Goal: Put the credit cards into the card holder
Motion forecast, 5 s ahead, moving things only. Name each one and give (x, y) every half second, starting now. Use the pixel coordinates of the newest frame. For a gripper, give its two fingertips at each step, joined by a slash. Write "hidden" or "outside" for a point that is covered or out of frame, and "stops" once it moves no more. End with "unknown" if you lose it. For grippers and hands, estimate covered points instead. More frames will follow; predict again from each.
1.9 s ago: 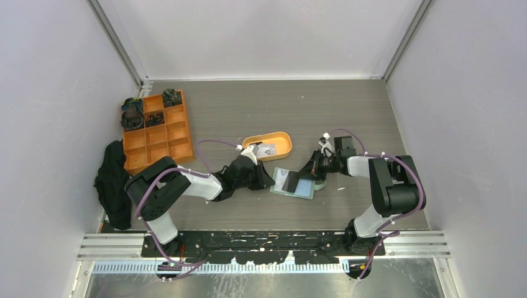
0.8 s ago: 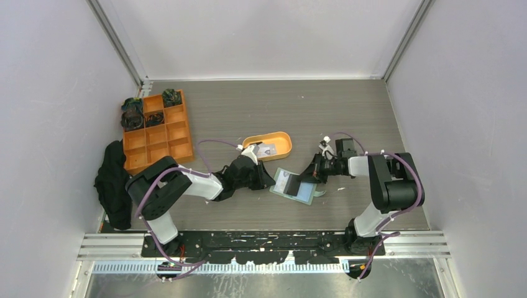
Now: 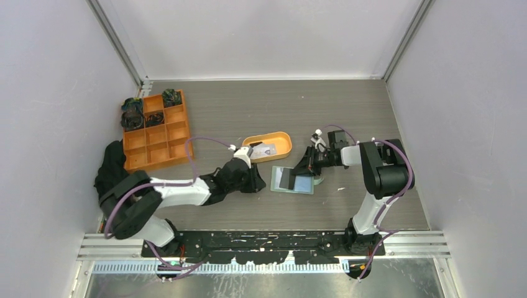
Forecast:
robot's left gripper: (259, 183)/(265, 184) (277, 190)/(282, 192) (300, 189)/(303, 190) (295, 185)/(301, 188) (289, 187)/(295, 191) (265, 177)/(270, 179) (264, 177)/(267, 178) (267, 179)/(270, 180) (273, 184)/(276, 185) (269, 185)/(272, 186) (273, 181)/(275, 181)

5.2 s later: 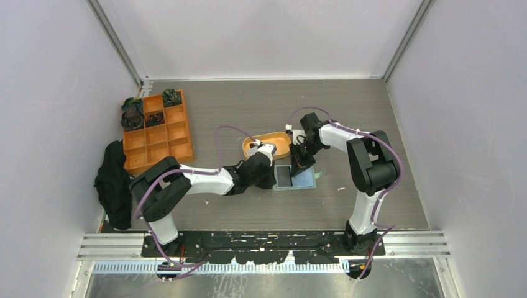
robot's left gripper: (273, 181)/(276, 182) (269, 185)/(271, 185) (246, 168)/(260, 173) (234, 161)/(248, 161) (238, 163)/(247, 160) (245, 157)/(250, 155) (245, 154)/(247, 153) stops
robot's right gripper: (292, 175)/(292, 175) (292, 176)/(293, 176) (295, 147)/(309, 135) (270, 139)/(282, 131) (255, 148)/(265, 145) (259, 150)/(269, 147) (257, 149)/(267, 147) (255, 148)/(263, 148) (257, 148)/(265, 148) (255, 142)/(260, 144) (256, 142)/(259, 144)

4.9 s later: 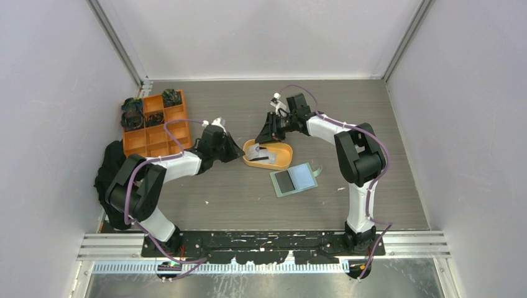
white card with black stripe: (258, 152) (259, 156) (259, 155) hidden hidden hidden hidden hidden (261, 153) (272, 171) (270, 169)
robot's left gripper: (243, 154)/(244, 154) (244, 157)/(247, 156) (241, 149)/(248, 149) (248, 155)/(257, 160) (255, 155)/(270, 167) (256, 146)/(269, 152) (260, 151)/(261, 151) (257, 148)/(257, 149) (256, 151)/(256, 151) (270, 173)/(270, 173) (271, 176)/(272, 176)
robot's right gripper: (255, 142)/(258, 143) (262, 146)/(262, 146) (264, 146)/(264, 146) (264, 142)/(264, 142) (265, 143)/(265, 143) (265, 143)/(265, 143) (264, 142)/(265, 143) (268, 134)/(273, 136) (280, 152)/(286, 138) (278, 181)/(277, 165) (277, 179)/(277, 179)

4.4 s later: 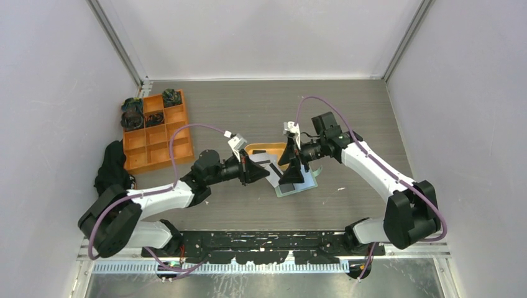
white card with black stripe: (272, 171) (271, 169) (269, 167) (266, 168) (261, 170) (254, 183) (248, 187) (245, 188) (263, 188) (275, 185) (279, 181)
grey card with black stripe: (265, 160) (265, 160) (265, 160) (265, 160) (265, 160) (262, 159) (258, 153) (258, 147) stops
orange oval tray: (268, 156) (268, 156) (268, 156) (268, 156) (268, 156) (268, 156) (267, 151) (266, 144) stops
robot's left gripper: (269, 171)/(269, 172) (271, 176)/(272, 176) (260, 172)/(265, 181) (260, 162)/(263, 166) (262, 160)/(263, 160) (252, 178)/(252, 178) (247, 183)/(248, 183) (241, 181)/(242, 181) (261, 186)/(261, 186) (276, 174)/(276, 174) (279, 171)/(279, 171)
robot's right gripper: (279, 181)/(279, 164) (277, 179)/(277, 178) (272, 168)/(272, 168) (268, 165)/(268, 165) (270, 168)/(270, 164) (278, 184)/(278, 183) (271, 170)/(271, 170) (269, 158)/(270, 157) (305, 183)/(306, 163) (316, 191)/(311, 171) (316, 189)/(313, 169)

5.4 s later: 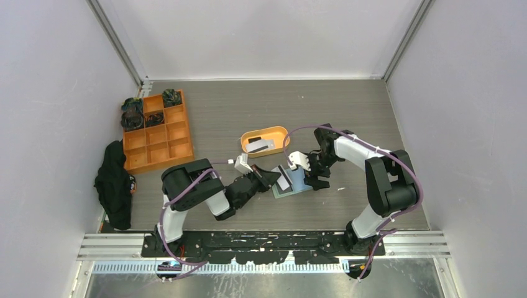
white card with black stripe: (282, 178) (283, 180) (284, 183) (286, 183) (288, 184) (290, 184) (291, 183) (293, 183) (294, 183) hidden hidden
robot's left gripper: (280, 173)/(280, 173) (280, 175)/(280, 175) (281, 178)/(282, 177) (284, 180)/(285, 180) (287, 180)/(287, 180) (287, 180)/(288, 179) (290, 178)/(291, 178) (292, 178)/(293, 177) stops
robot's right gripper: (314, 190)/(310, 172) (313, 190)/(310, 173) (313, 190)/(309, 174) (312, 190)/(309, 174) (312, 190)/(309, 174) (312, 191)/(309, 175) (312, 191)/(309, 175) (311, 190)/(308, 173) (292, 187)/(291, 182) (283, 193)/(283, 191) (285, 190)/(285, 189)

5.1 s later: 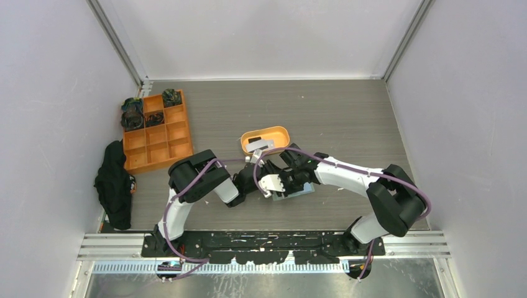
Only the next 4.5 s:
robot's left gripper: (293, 178)/(295, 176) (293, 178)/(295, 175) (287, 179)/(290, 177) (278, 171)/(282, 170) (244, 167)/(257, 168) (259, 182)/(264, 182) (266, 186)/(270, 185) (276, 180)/(278, 181) (279, 182)/(281, 182) (280, 183)/(281, 183)
robot's right gripper: (286, 189)/(286, 188) (295, 185)/(294, 183) (299, 182)/(298, 176) (299, 174)/(301, 168) (291, 170)/(297, 168) (294, 173)/(300, 172) (296, 176)/(301, 175) (295, 176)/(300, 176) (295, 174)/(298, 175) (291, 173)/(294, 174)

